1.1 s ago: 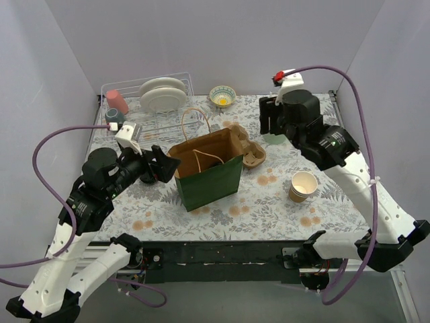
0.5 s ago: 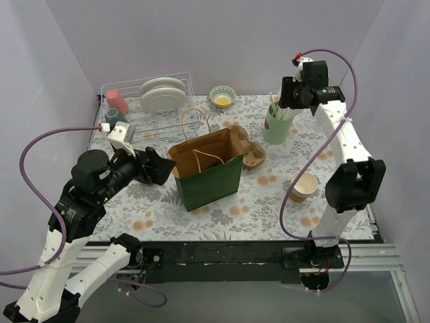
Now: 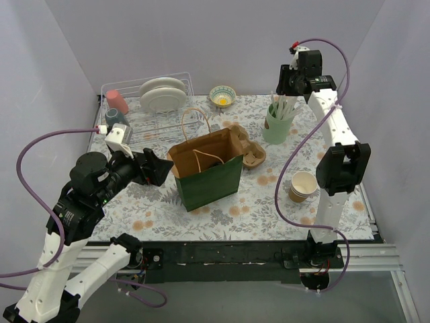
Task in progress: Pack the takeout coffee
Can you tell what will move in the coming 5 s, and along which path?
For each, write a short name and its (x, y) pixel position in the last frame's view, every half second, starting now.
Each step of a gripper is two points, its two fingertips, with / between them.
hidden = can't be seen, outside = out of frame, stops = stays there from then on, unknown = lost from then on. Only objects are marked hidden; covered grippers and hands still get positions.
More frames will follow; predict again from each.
white wrapped straw: (286, 116) (286, 116) (286, 116) (288, 110) (296, 94) (279, 114) (220, 119) (203, 165) (210, 163) stops
robot's left gripper: (148, 155)/(173, 161) (147, 154)/(173, 159) (148, 153)/(173, 158) (146, 152)/(172, 158) (148, 149)/(174, 152) (143, 142)/(170, 144) (137, 144)/(165, 146) (134, 147)/(162, 148) (141, 144)/(167, 149) (147, 149)/(168, 156) (144, 156)/(163, 164)
robot's right gripper: (278, 90)/(286, 90) (280, 90)/(288, 91) (283, 91)/(283, 91) (289, 82)/(289, 82) (301, 65)/(301, 65) (287, 76)/(287, 76) (230, 91)/(230, 91) (209, 122)/(209, 122) (228, 128)/(250, 117) (269, 140)/(293, 138) (275, 146)/(299, 147)

